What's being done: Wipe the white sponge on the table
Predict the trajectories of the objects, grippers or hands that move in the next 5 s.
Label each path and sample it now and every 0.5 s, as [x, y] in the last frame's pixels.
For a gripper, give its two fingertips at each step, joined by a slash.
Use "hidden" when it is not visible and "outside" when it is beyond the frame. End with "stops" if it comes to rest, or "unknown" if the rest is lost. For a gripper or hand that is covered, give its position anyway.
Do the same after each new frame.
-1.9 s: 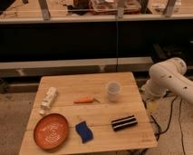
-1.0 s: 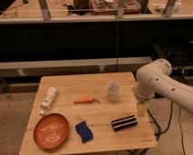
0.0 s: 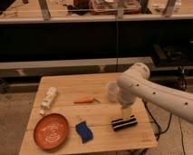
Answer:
robot's right gripper: [124, 117]/[116, 95] [121, 118]/[112, 97] [115, 120]/[107, 99] [111, 122]/[103, 101] [106, 125]/[99, 103] [103, 126]/[97, 104] [100, 127]/[94, 105] [98, 127]/[92, 106] [96, 128]/[90, 107] [94, 129]/[89, 108] [93, 130]/[89, 109]

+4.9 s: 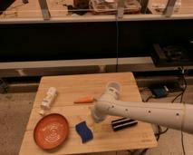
robot's right gripper: [94, 129]/[89, 108] [93, 130]/[89, 109] [93, 130]/[89, 109] [93, 130]/[89, 109] [93, 130]/[86, 111] [95, 131]/[78, 118] [96, 129]/[75, 122] [93, 128]/[72, 127] [89, 124]/[70, 137] [86, 125]/[69, 140] [89, 126]/[70, 139]

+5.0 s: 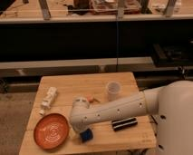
blue wavy sponge: [84, 132] [84, 132] [84, 132] [84, 130] [82, 127] [76, 115] [81, 112] [92, 112] [97, 116] [100, 120] [96, 130]
robot's right gripper: [89, 126]/[70, 139] [89, 127]/[70, 139] [85, 130]/[74, 136] [79, 132]/[78, 133] [78, 129]/[77, 129] [70, 114]/[69, 114] [74, 111]/[73, 111] [88, 111]/[87, 111] [95, 118]/[94, 118] [95, 119]/[94, 119] [91, 128]/[90, 128]

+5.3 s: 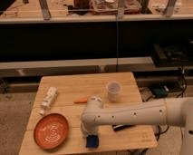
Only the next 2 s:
blue wavy sponge: [92, 138] [80, 135] [76, 122] [82, 115] [92, 115]
robot's right gripper: [87, 136]/[86, 136] [74, 134]/[72, 134] [71, 121]/[69, 122] [76, 112]/[74, 113] [88, 113]/[87, 113]

